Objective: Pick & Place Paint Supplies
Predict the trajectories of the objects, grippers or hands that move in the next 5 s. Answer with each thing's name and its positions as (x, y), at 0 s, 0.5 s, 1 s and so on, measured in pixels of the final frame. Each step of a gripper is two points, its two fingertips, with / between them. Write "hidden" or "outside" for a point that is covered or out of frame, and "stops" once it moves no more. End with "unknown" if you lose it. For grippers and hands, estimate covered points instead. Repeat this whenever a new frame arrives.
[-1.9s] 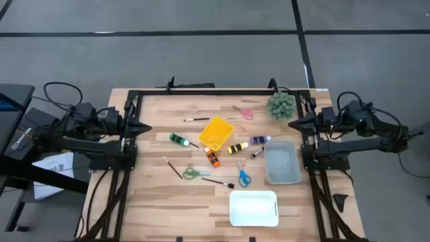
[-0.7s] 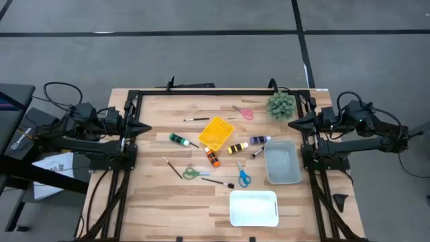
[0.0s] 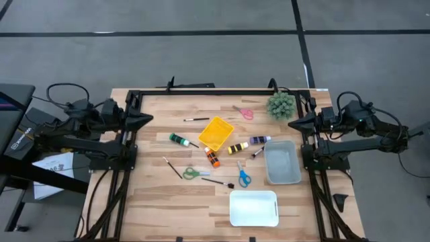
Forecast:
robot's left gripper: (155, 116)/(155, 116) (155, 108)/(155, 108) (179, 98)/(177, 105) (174, 58)/(185, 73) (176, 98)/(180, 113) (173, 130)/(169, 144) (175, 132)/(171, 145) (174, 134)/(171, 146) (173, 135)/(171, 146) (172, 139)/(171, 145) (177, 140)/(176, 145)
robot's right gripper: (287, 125)/(287, 125) (288, 121)/(288, 121) (295, 100)/(294, 98) (306, 83)/(304, 74) (303, 82)/(302, 72) (303, 86)/(301, 77) (300, 88)/(298, 78) (295, 89)/(293, 80) stops

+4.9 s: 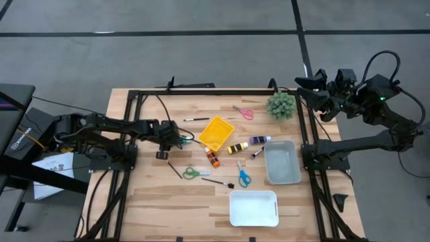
green paint bottle: (181, 140) (191, 139) (208, 131) (215, 120) (215, 120) (216, 121) (216, 121) (215, 122) (225, 121) (237, 123) (227, 131)
robot's left gripper: (174, 140)/(173, 145) (184, 138)/(183, 143) (201, 128)/(201, 134) (209, 120)/(210, 126) (210, 121)/(210, 128) (210, 121)/(210, 129) (210, 121)/(211, 129) (210, 121)/(211, 129) (197, 128)/(198, 138) (188, 155)/(189, 162) (191, 162)/(191, 168)
robot's right gripper: (296, 89)/(293, 80) (285, 97)/(283, 88) (253, 121)/(252, 111) (235, 123)/(234, 111) (225, 128)/(223, 113) (221, 128)/(220, 113) (221, 125)/(221, 112) (221, 122)/(221, 116) (231, 111)/(232, 105) (240, 123)/(241, 118) (222, 131)/(223, 126)

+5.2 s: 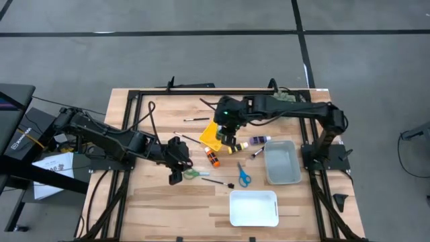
green paint bottle: (221, 132) (218, 126) (218, 124) (219, 126) stops

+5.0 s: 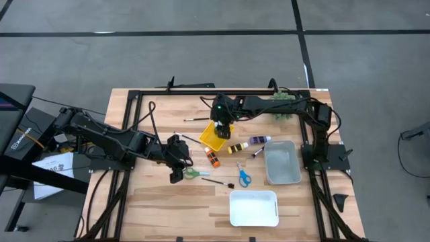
robot's right gripper: (216, 128)/(217, 118) (229, 128)/(231, 119) (249, 139)/(250, 130) (252, 145)/(249, 136) (251, 142)/(250, 135) (254, 143)/(252, 136) (251, 143)/(249, 134) (251, 140)/(250, 132) (251, 139)/(251, 131) (252, 140)/(253, 131) (253, 143)/(254, 135)

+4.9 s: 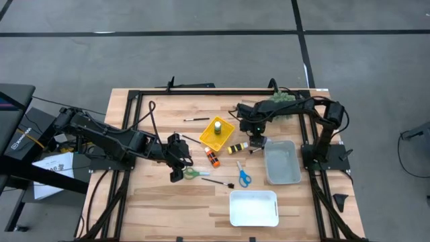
purple paint bottle: (260, 141) (260, 141) (258, 137) (251, 124) (244, 112) (238, 100) (233, 96) (229, 99) (227, 100) (227, 100) (227, 106)
robot's left gripper: (191, 158)/(192, 163) (191, 158)/(192, 164) (192, 158)/(192, 164) (194, 157)/(195, 163) (211, 123)/(213, 130) (220, 103)/(223, 114) (225, 103)/(227, 113) (226, 106)/(226, 113) (226, 107)/(227, 114) (226, 108)/(226, 112) (226, 112)/(226, 116)
robot's right gripper: (253, 143)/(254, 135) (252, 141)/(253, 134) (249, 137)/(251, 133) (243, 123)/(243, 120) (243, 90)/(240, 87) (241, 86)/(239, 82) (230, 92)/(227, 88) (226, 96)/(223, 92) (226, 94)/(223, 90) (226, 94)/(223, 89) (228, 97)/(224, 91)

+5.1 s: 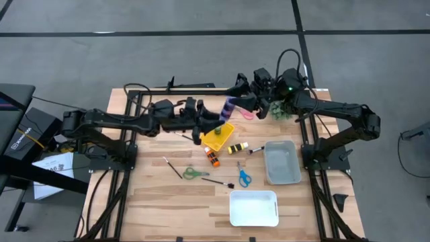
purple paint bottle: (227, 110) (214, 130) (216, 141) (216, 141) (216, 141) (216, 135) (219, 117) (216, 109) (214, 104) (212, 100) (209, 97)
robot's left gripper: (224, 118)/(224, 121) (209, 139)/(208, 142) (210, 148)/(208, 151) (210, 148)/(208, 151) (210, 147)/(209, 151) (209, 147)/(207, 156) (210, 133)/(211, 144) (196, 114)/(202, 125) (197, 105)/(205, 116) (199, 101)/(206, 112) (199, 101)/(205, 111)
robot's right gripper: (230, 101)/(224, 94) (229, 131)/(222, 119) (228, 143)/(220, 131) (226, 143)/(219, 131) (224, 140)/(220, 134) (226, 129)/(222, 122) (231, 116)/(227, 112) (225, 105)/(224, 101) (223, 97)/(222, 93) (220, 96)/(219, 92) (218, 92)/(217, 88)

